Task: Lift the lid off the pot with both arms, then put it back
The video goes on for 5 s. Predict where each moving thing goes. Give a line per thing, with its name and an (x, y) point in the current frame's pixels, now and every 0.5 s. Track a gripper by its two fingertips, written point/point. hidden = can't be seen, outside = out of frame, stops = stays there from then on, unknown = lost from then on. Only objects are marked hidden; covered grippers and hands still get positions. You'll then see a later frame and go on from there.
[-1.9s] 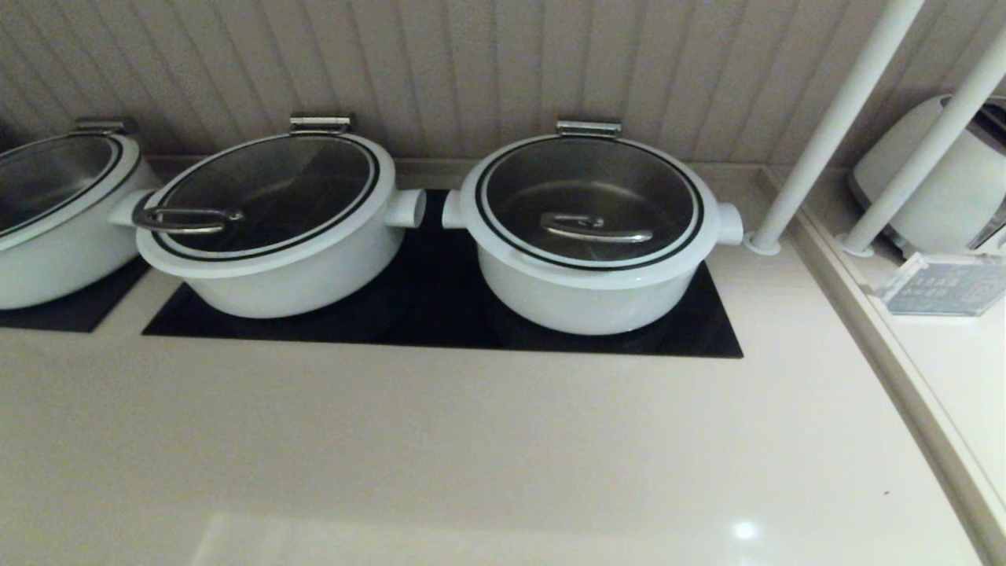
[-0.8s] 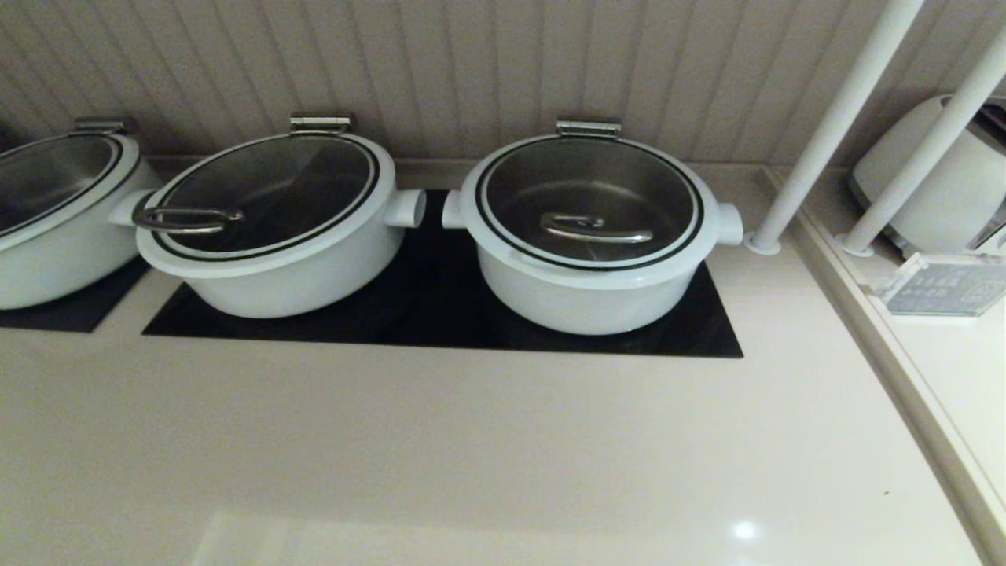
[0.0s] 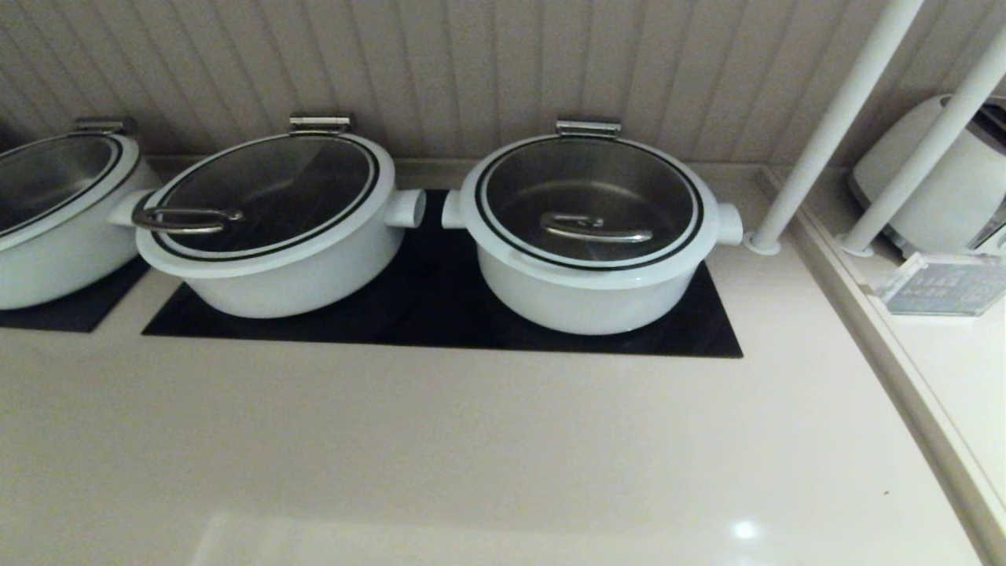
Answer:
right gripper: outside (949, 294)/(959, 285) (805, 290)/(813, 280) (650, 285)/(656, 275) (618, 263)/(624, 253) (602, 252)/(607, 243) (595, 237)/(600, 228) (598, 222)/(604, 213) (604, 209)/(611, 199) (609, 194)/(616, 184) (611, 180)/(619, 170)

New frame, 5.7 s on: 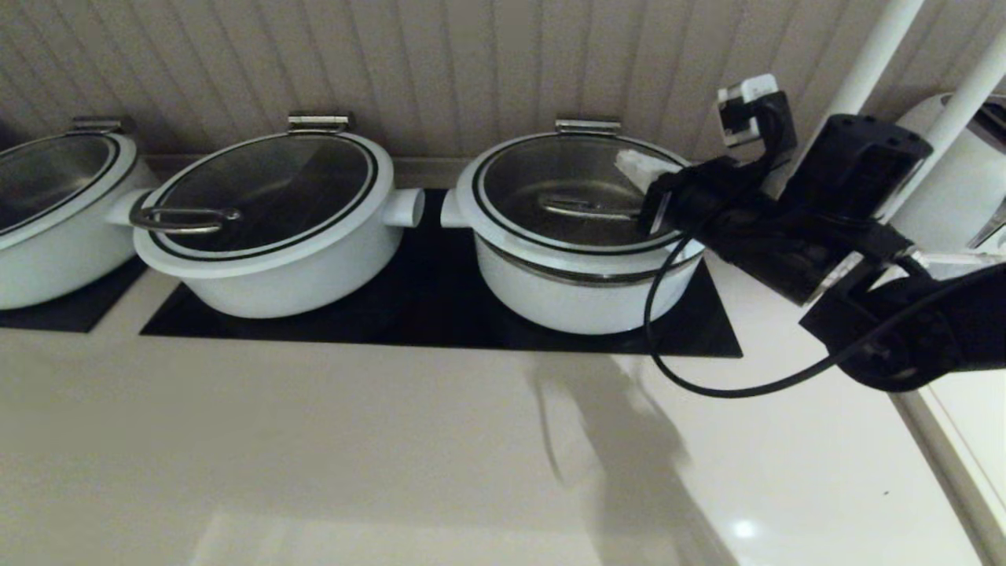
right gripper: (615, 162)/(623, 151) (615, 170)/(623, 159) (621, 177)/(629, 166) (619, 197)/(627, 186) (596, 232)/(604, 221) (603, 229)/(611, 217) (610, 225)/(618, 213) (618, 292)/(625, 281) (593, 311)/(600, 300) (591, 280)/(598, 271) (591, 261)/(596, 252)

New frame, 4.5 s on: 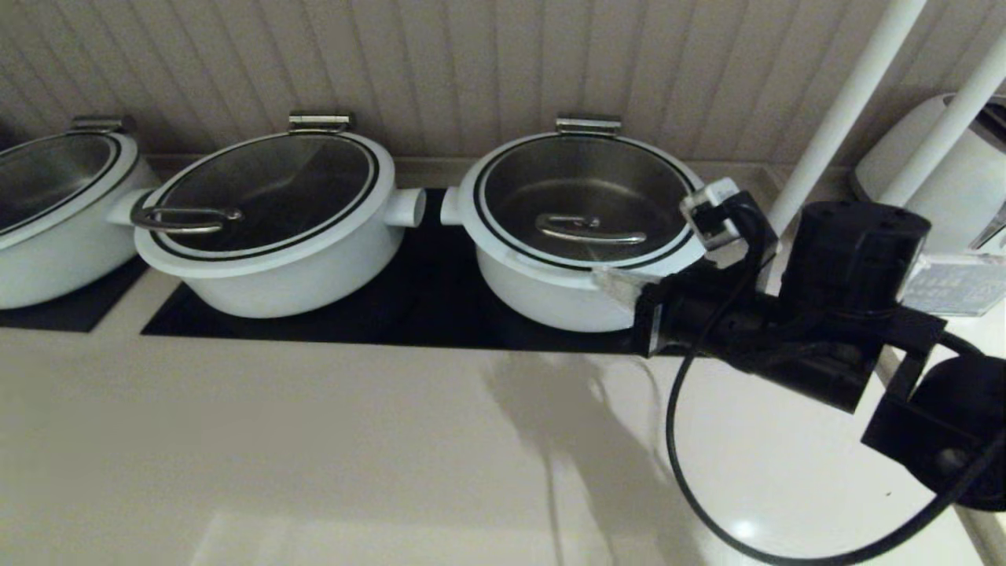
white-rimmed glass pot lid: (588, 206) (588, 206) (588, 206) (589, 200) (590, 190) (591, 185) stops
left gripper: outside outside outside outside outside outside (35, 508)/(52, 513) (74, 407)/(89, 413) (165, 329)/(179, 338) (280, 274)/(293, 283) (409, 261)/(420, 269)
right gripper: (591, 278)/(597, 269) (591, 260)/(596, 251) (589, 244)/(594, 235) (588, 218)/(595, 208) (591, 185)/(598, 176) (593, 171)/(599, 162) (594, 169)/(600, 159) (594, 168)/(600, 158) (594, 164)/(600, 154) stops

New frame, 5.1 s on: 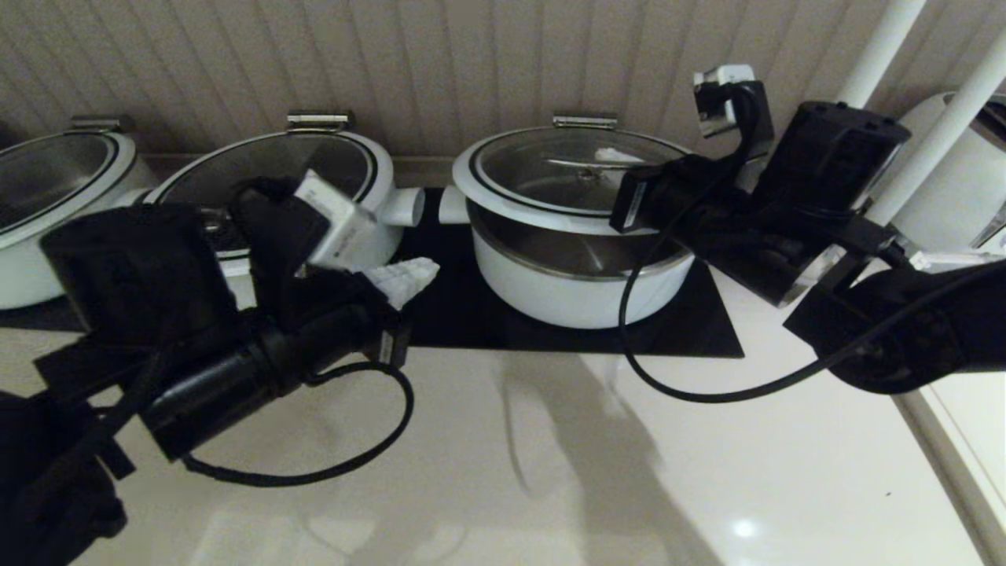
left gripper: (426, 259)/(437, 267) (462, 258)/(471, 264) (477, 232)/(485, 240) (488, 209)/(496, 217) (497, 204)/(505, 210) (501, 203)/(509, 209) (503, 201)/(511, 208) (503, 201)/(511, 208) (503, 201)/(511, 208) (504, 194)/(512, 200) (505, 191)/(512, 197)
right gripper: (594, 159)/(600, 149) (593, 158)/(599, 149) (593, 152)/(599, 143) (593, 152)/(599, 142) (596, 148)/(603, 138) (600, 146)/(606, 137) (629, 164)/(637, 155) (682, 181)/(689, 170) (731, 224)/(739, 213) (737, 278)/(746, 267) (711, 293)/(719, 283)

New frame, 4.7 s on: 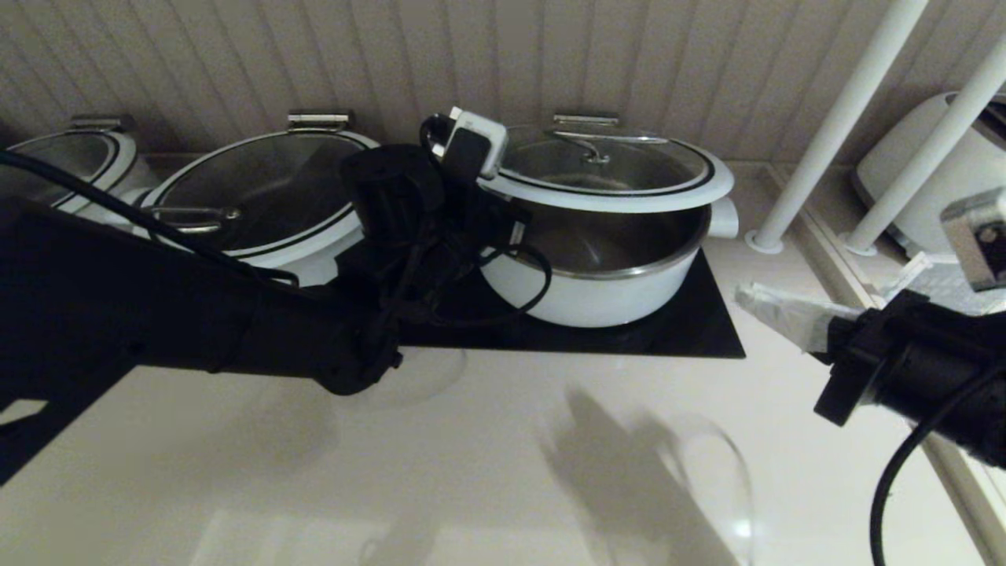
white-rimmed glass pot lid: (593, 167) (593, 168) (593, 168) (594, 169) (594, 169) (595, 161) (596, 151) (598, 139) (599, 130) (601, 123) (602, 115)
left gripper: (505, 190)/(512, 197) (505, 191)/(512, 198) (505, 192)/(512, 198) (506, 194)/(514, 201) (507, 196)/(515, 202) (508, 198)/(516, 204) (504, 205)/(512, 211) (473, 242)/(484, 248) (424, 267)/(437, 273) (332, 290)/(347, 294) (244, 329)/(259, 333)
right gripper: (734, 296)/(744, 285) (699, 292)/(706, 282) (676, 269)/(682, 260) (668, 243)/(674, 233) (675, 219)/(681, 211) (679, 199)/(686, 191) (681, 182)/(688, 174) (680, 165)/(687, 158) (680, 153)/(688, 145) (682, 144)/(690, 136) (681, 130)/(689, 122)

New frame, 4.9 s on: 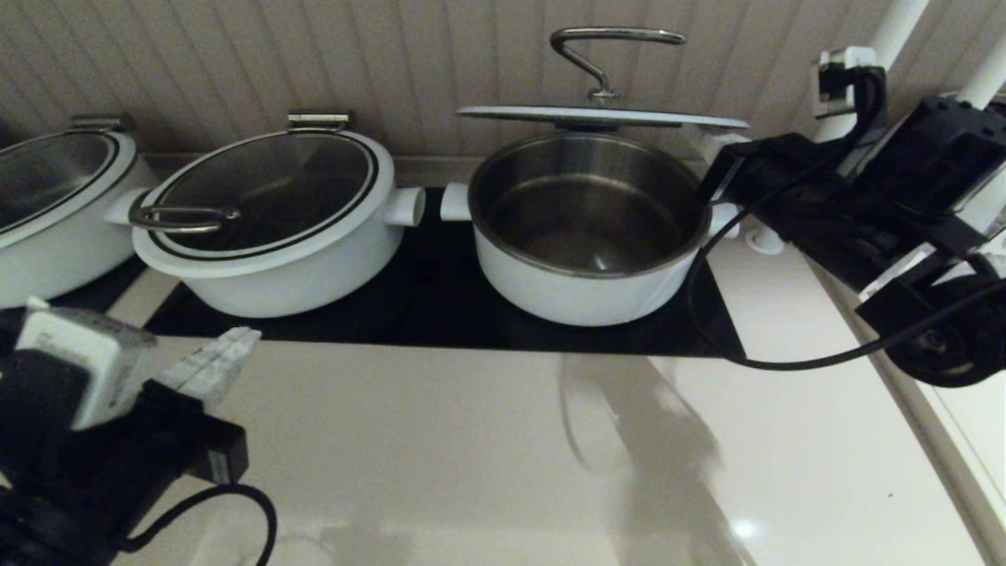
white-rimmed glass pot lid: (602, 116) (603, 111) (604, 109) (604, 109) (604, 109) (604, 109) (604, 104) (605, 96) (606, 87) (607, 78) (607, 77)
right gripper: (681, 132)/(689, 124) (681, 123)/(689, 115) (681, 118)/(689, 110) (681, 118)/(689, 110) (681, 118)/(689, 110) (681, 118)/(689, 110) (682, 112)/(690, 104) (685, 101)/(693, 92) (688, 89)/(696, 80) (689, 77)/(696, 67) (689, 74)/(696, 64)

